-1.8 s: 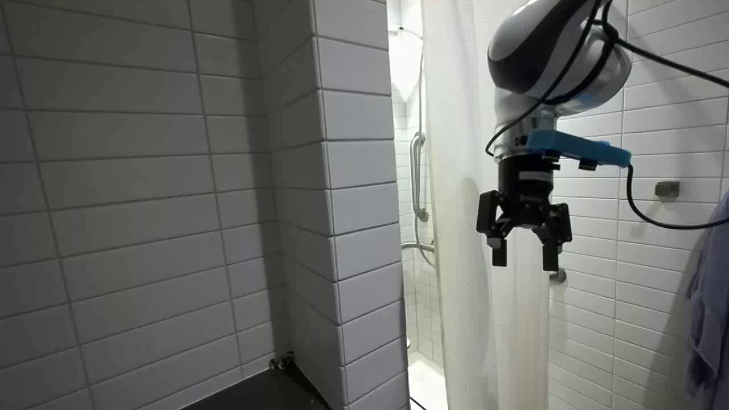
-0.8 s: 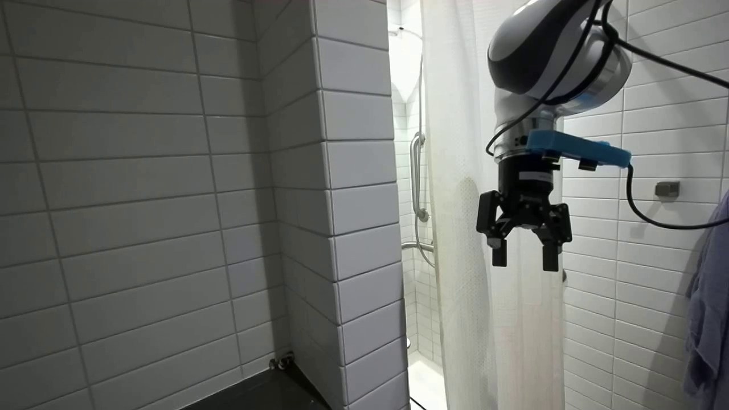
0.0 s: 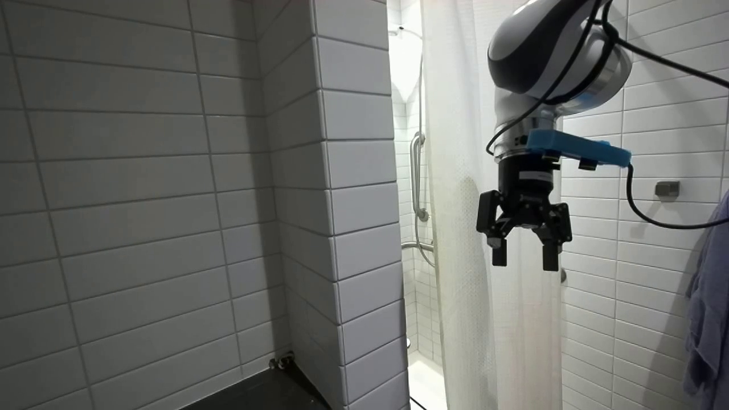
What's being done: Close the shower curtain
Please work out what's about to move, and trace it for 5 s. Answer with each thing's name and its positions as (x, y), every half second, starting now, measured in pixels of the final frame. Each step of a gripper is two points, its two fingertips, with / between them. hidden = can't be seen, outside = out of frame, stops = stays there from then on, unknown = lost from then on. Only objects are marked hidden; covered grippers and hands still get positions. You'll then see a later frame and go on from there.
gripper: (550, 273)/(503, 268) (550, 273)/(503, 268) (550, 273)/(503, 268) (550, 273)/(504, 269) (570, 273)/(525, 273) (604, 264)/(564, 274) (615, 256)/(588, 279) (619, 250)/(607, 282) (622, 251)/(636, 289) (597, 253)/(631, 289) (567, 276)/(613, 305)

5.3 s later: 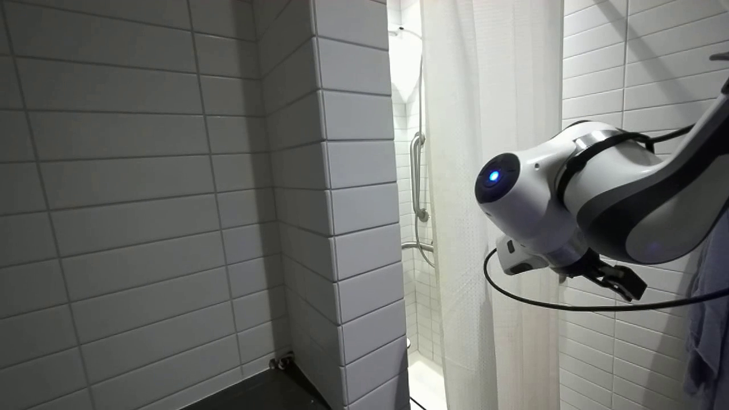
gripper: (574, 275)/(627, 295) (583, 244)/(638, 249) (583, 243)/(638, 248) (574, 227)/(627, 232) (521, 190)/(567, 187) (471, 174)/(513, 166) (437, 161)/(477, 155) (448, 150)/(488, 152) (466, 151)/(505, 159) (468, 150)/(508, 159) (444, 150)/(482, 154)

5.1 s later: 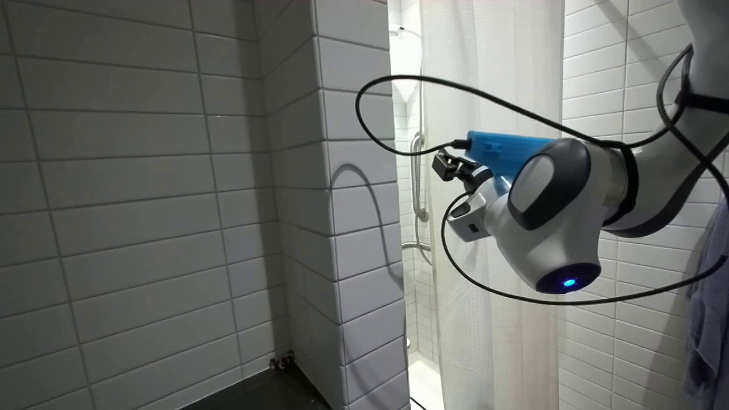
gripper: (441, 151)/(479, 154) (447, 150)/(484, 155) (458, 148)/(495, 155) (456, 146)/(492, 154) (465, 147)/(500, 155) (448, 148)/(484, 154) (454, 149)/(489, 156) (467, 146)/(485, 149) (475, 145)/(476, 145) (476, 145)/(476, 145) (437, 147)/(438, 147)

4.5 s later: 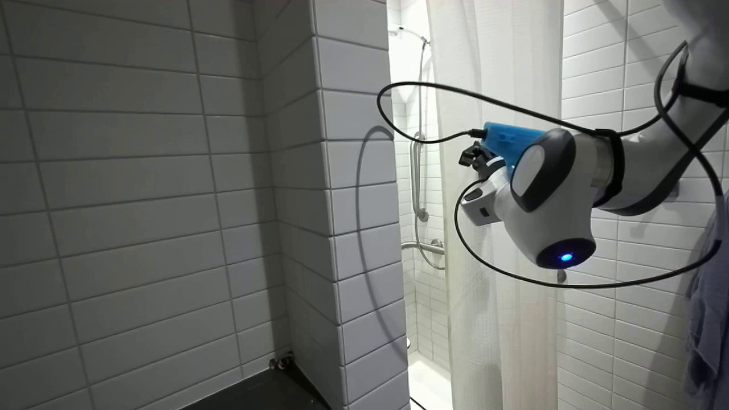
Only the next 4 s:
white shower curtain: (500, 202) (489, 201) stops
gripper: (475, 145)/(475, 145) (434, 146)/(435, 146) (405, 148)/(406, 148) (403, 150)/(406, 150) (404, 152)/(426, 152) (403, 151)/(434, 151) stops

